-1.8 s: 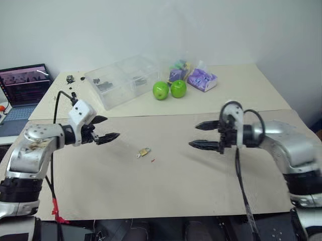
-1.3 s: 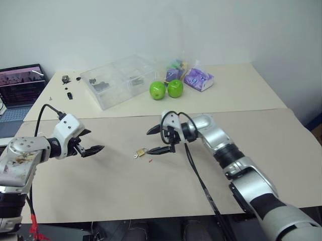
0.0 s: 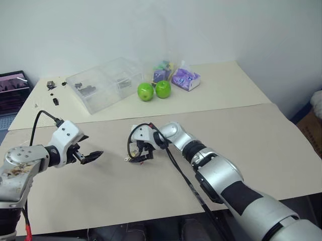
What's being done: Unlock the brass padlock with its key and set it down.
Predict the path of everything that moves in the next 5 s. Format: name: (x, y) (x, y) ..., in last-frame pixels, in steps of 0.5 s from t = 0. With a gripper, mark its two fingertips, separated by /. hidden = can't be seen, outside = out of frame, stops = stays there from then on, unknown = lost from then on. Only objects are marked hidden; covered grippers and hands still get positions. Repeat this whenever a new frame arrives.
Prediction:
brass padlock: (134, 154) (133, 155) (135, 155) (151, 154) (174, 148) (179, 140) (179, 135) (179, 131) (181, 128) stops
small silver key: (127, 159) (126, 158) (127, 158) (145, 156) (168, 149) (171, 140) (171, 134) (171, 131) (172, 128) stops
left gripper: (104, 152)/(89, 137) (104, 151)/(89, 136) (105, 149)/(90, 134) (116, 149)/(103, 133) (141, 148)/(129, 134) (157, 142)/(147, 135) (161, 136)/(155, 134) (165, 135)/(161, 133) (166, 133)/(163, 131) (172, 128)/(169, 127) (174, 127)/(171, 126)
right gripper: (129, 161)/(131, 147) (131, 160)/(132, 150) (134, 159)/(135, 152) (150, 158)/(151, 151) (173, 152)/(174, 145) (176, 144)/(178, 136) (176, 139)/(178, 131) (177, 136)/(179, 127) (178, 133)/(180, 124) stops

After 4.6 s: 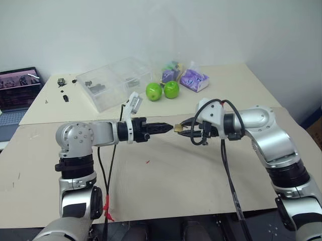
left gripper: (174, 127)/(170, 126) (175, 128)/(172, 127) (174, 126)/(172, 126) (174, 125)/(172, 126) (174, 125)/(173, 126) (174, 125)/(173, 125) (174, 125)/(173, 123) (174, 126)/(172, 124) (174, 128)/(169, 125) (175, 123)/(170, 122) (179, 121)/(176, 121)

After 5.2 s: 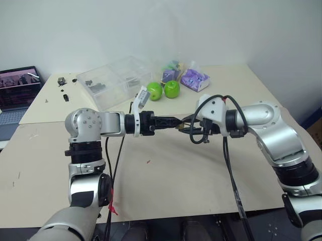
left gripper: (182, 122)/(179, 123) (183, 127)/(180, 125) (184, 127)/(181, 125) (185, 126)/(182, 124) (188, 123)/(185, 124) stops
right gripper: (178, 130)/(181, 120) (179, 130)/(181, 120) (180, 130)/(183, 120) (182, 129)/(184, 119) (179, 130)/(182, 119) (179, 133)/(182, 118) (178, 136)/(182, 117) (195, 129)/(200, 113) (192, 128)/(194, 123) (185, 131)/(187, 129) (186, 129)/(188, 127)

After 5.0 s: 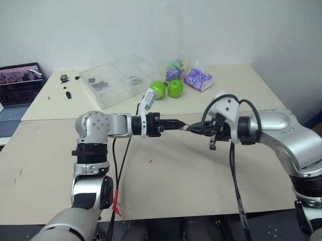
brass padlock: (182, 126) (182, 126) (182, 125) (182, 125) (182, 125) (183, 126) (184, 126) (184, 125) (185, 123) (186, 122) (188, 120)
small silver key: (173, 124) (172, 124) (172, 123) (173, 123) (173, 123) (174, 124) (174, 124) (174, 123) (175, 121) (176, 119) (178, 118)
left gripper: (186, 124)/(184, 125) (185, 123)/(183, 124) (185, 123)/(183, 124) (186, 123)/(184, 124) (186, 123)/(184, 124) (186, 123)/(185, 124) (187, 123)/(185, 124) (188, 123)/(186, 124) (188, 121)/(186, 122) (189, 119)/(187, 120) (191, 118)/(189, 119)
right gripper: (186, 129)/(188, 127) (183, 128)/(185, 126) (186, 127)/(188, 125) (193, 126)/(195, 124) (194, 127)/(196, 125) (192, 129)/(194, 127) (190, 130)/(192, 128) (190, 130)/(192, 127) (193, 130)/(195, 125) stops

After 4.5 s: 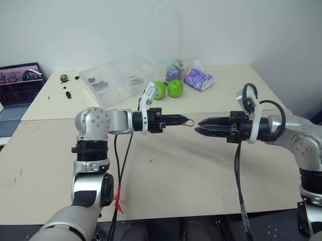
brass padlock: (186, 122) (188, 120) (189, 118) (191, 119) (193, 124) (182, 113) (184, 118) (187, 119) stops
small silver key: (176, 119) (178, 118) (180, 117) (181, 118) (183, 122) (171, 111) (174, 116) (176, 117) stops
left gripper: (189, 119)/(187, 120) (191, 118)/(189, 119) (193, 116)/(191, 117) (195, 117)/(193, 118) (197, 122)/(195, 123) (185, 111)/(183, 112) (188, 116)/(186, 117) (190, 118)/(188, 119) stops
right gripper: (194, 130)/(198, 124) (193, 127)/(196, 123) (193, 125)/(195, 123) (192, 126)/(194, 124) (193, 129)/(195, 127) (199, 126)/(201, 125) (199, 122)/(201, 120) (196, 117)/(198, 115) (192, 119)/(194, 118) (190, 121)/(192, 119) (190, 121)/(192, 119)

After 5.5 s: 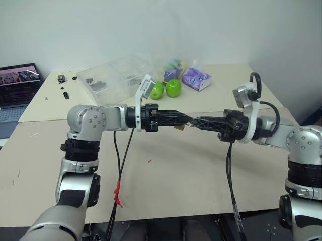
brass padlock: (185, 124) (186, 124) (186, 123) (186, 123) (186, 123) (186, 123) (186, 124) (179, 147) (171, 172) (172, 171) (173, 168)
small silver key: (172, 122) (174, 123) (175, 122) (175, 121) (175, 121) (175, 121) (175, 123) (168, 146) (162, 173) (163, 171) (164, 168)
left gripper: (193, 119)/(188, 118) (184, 120)/(179, 118) (189, 127)/(184, 125) (187, 127)/(183, 125) (186, 127)/(183, 125) (187, 127)/(183, 125) (172, 123)/(165, 116) (161, 134)/(157, 119) (154, 146)/(153, 121) (154, 147)/(154, 122) (155, 149)/(154, 123)
right gripper: (189, 122)/(191, 120) (191, 122)/(193, 120) (191, 122)/(193, 120) (191, 122)/(193, 120) (191, 122)/(193, 120) (191, 122)/(193, 120) (191, 122)/(193, 120) (183, 144)/(185, 142) (174, 169)/(176, 167) (177, 168)/(180, 163) (183, 165)/(187, 157)

